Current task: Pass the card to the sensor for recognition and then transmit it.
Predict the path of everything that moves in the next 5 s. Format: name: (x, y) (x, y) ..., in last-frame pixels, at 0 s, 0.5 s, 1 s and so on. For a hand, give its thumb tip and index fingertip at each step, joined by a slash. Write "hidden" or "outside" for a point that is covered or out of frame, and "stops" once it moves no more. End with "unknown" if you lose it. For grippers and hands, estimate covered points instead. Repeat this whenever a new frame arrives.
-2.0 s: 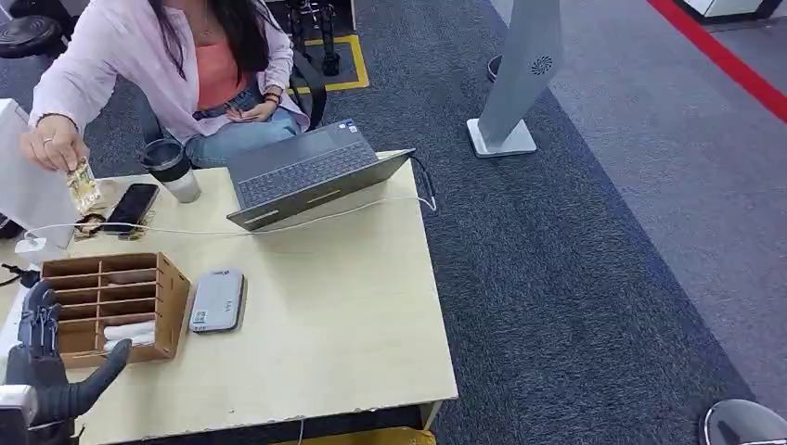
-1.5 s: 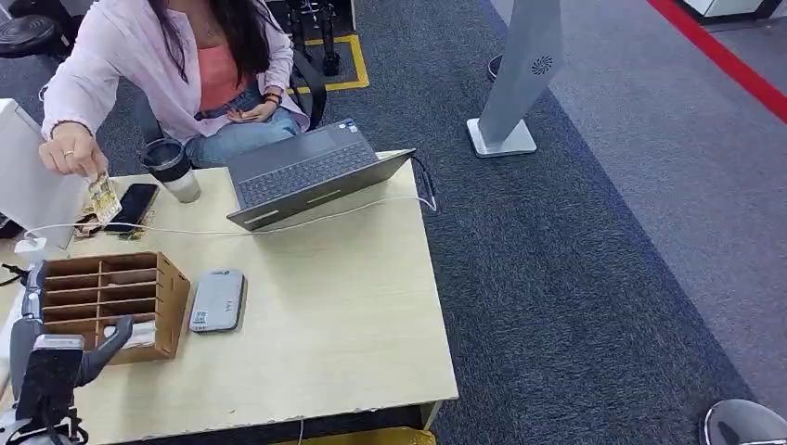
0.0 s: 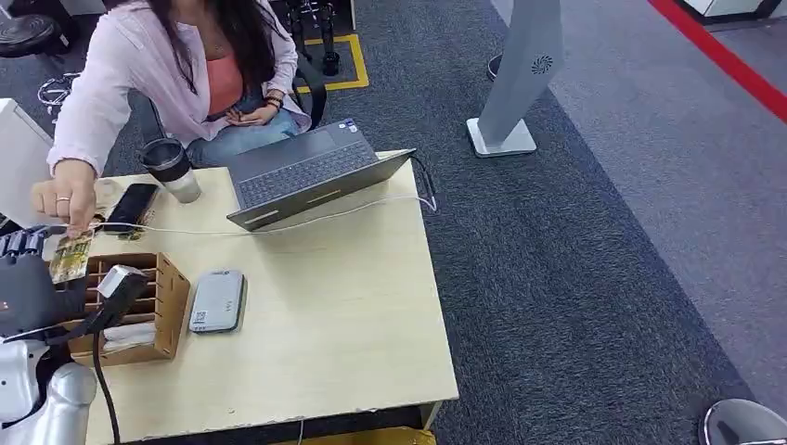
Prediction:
gold printed card: (71, 257) (97, 266) (124, 276) (160, 286) (169, 285) (169, 284) hidden hidden hidden hidden hidden
wooden desk organizer: (111, 309) (111, 309) (111, 309) (111, 309) (108, 309) (108, 308) (108, 307) (107, 307) (108, 307) (109, 306) (93, 308)
beige printed card: (125, 344) (125, 344) (125, 344) hidden hidden hidden hidden hidden (123, 341) (125, 340) (90, 350)
robot hand: (84, 278)/(47, 231) (106, 281)/(81, 248) (131, 286)/(116, 264) (165, 299)/(158, 272) (177, 295)/(169, 271) (179, 292)/(172, 270) (185, 292)/(180, 271) (195, 294)/(190, 273) (201, 295)/(197, 274) (202, 294)/(199, 272) (207, 298)/(205, 277)
human hand on the left: (90, 219)/(75, 236) (103, 197)/(91, 207) (118, 179)/(108, 184) (133, 174)/(126, 181) (143, 176)/(132, 185) (148, 179)/(137, 186) (150, 179)/(139, 187) (150, 179)/(140, 187) (145, 192)/(131, 200) (133, 223)/(110, 234) (103, 250)/(92, 273)

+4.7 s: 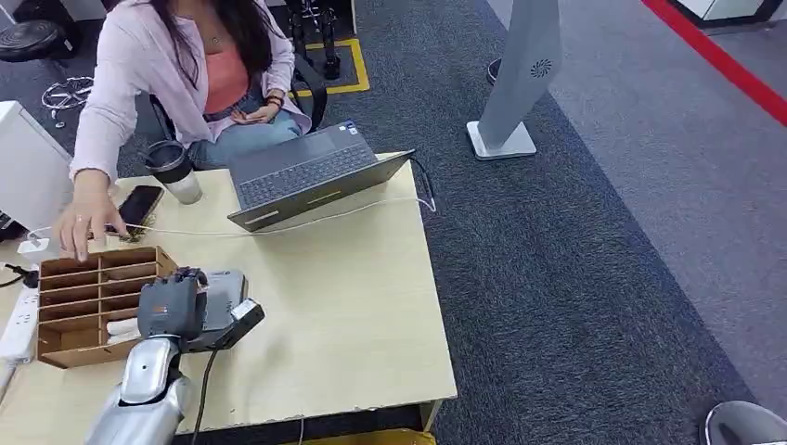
gold printed card: hidden hidden hidden (180, 240) (126, 163) (106, 129) hidden (76, 353) (71, 353) (66, 353) (94, 342)
wooden desk organizer: (109, 306) (76, 310) (76, 309) (77, 308) (77, 307) (77, 307) (76, 309) (75, 309) (76, 308) (78, 307) (103, 301)
beige printed card: (125, 339) (54, 360) (43, 423) (43, 423) hidden hidden hidden hidden hidden (43, 423) (43, 423)
robot hand: (203, 294)/(199, 272) (211, 302)/(209, 283) (210, 302)/(207, 283) (194, 258)/(191, 237) (135, 171)/(129, 147) (111, 158)/(81, 100) (116, 218)/(74, 157) (102, 317)/(41, 294) (87, 408)/(22, 405) (98, 443)/(38, 419) (130, 443)/(79, 424)
human hand on the left: (128, 236)/(101, 247) (85, 253)/(74, 277) (92, 254)/(75, 275) (90, 243)/(72, 267) (136, 165)/(125, 188) (106, 129)/(99, 140) outside (61, 348)/(66, 363) (59, 335)/(50, 359) (83, 288)/(74, 319) (136, 244)/(141, 270)

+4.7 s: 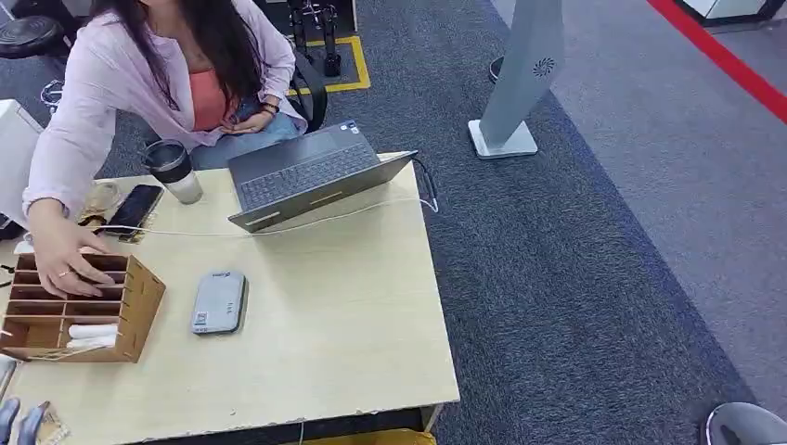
gold printed card: (65, 353) (113, 336) (118, 334) stops
wooden desk organizer: (79, 307) (119, 297) stops
beige printed card: (43, 423) (43, 423) (43, 423) hidden hidden hidden (96, 205) (97, 210) stops
robot hand: (105, 443)/(43, 406) (148, 443)/(103, 436) (80, 443)/(33, 377) (100, 411)/(57, 345) (107, 408)/(65, 344) (128, 356)/(82, 295) (131, 351)/(88, 289) (131, 349)/(87, 287) (129, 350)/(84, 289) (127, 350)/(86, 296) (118, 343)/(97, 323)
human hand on the left: (108, 252)/(112, 282) (155, 238)/(161, 263) (12, 353)/(0, 366) (27, 375)/(12, 400) (36, 355)/(18, 371) (4, 264)/(0, 270) (77, 205)/(71, 216) (126, 183)/(119, 197) (136, 185)/(130, 199) stops
human hand on the right: (236, 124)/(223, 130) (236, 124)/(224, 130) (242, 127)/(230, 134) (247, 130)/(237, 139) (245, 130)/(234, 139) (235, 124)/(223, 132) (240, 118)/(228, 125) stops

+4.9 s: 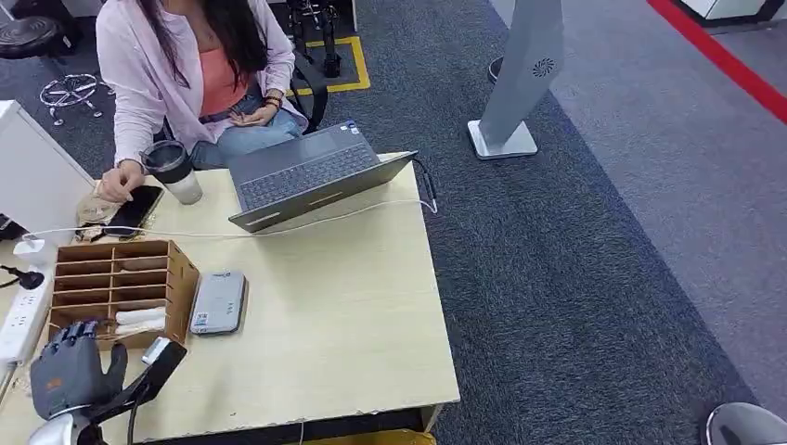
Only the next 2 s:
gold printed card: (118, 334) (128, 338) (93, 295) (57, 252) (22, 209)
robot hand: (119, 343)/(95, 322) (114, 342)/(108, 326) (84, 304)/(75, 286) (54, 266)/(43, 245) (23, 229)/(10, 205)
human hand on the left: (135, 186)/(130, 199) (130, 186)/(127, 199) (98, 191)/(96, 207) (66, 197)/(66, 214) (33, 203)/(36, 221)

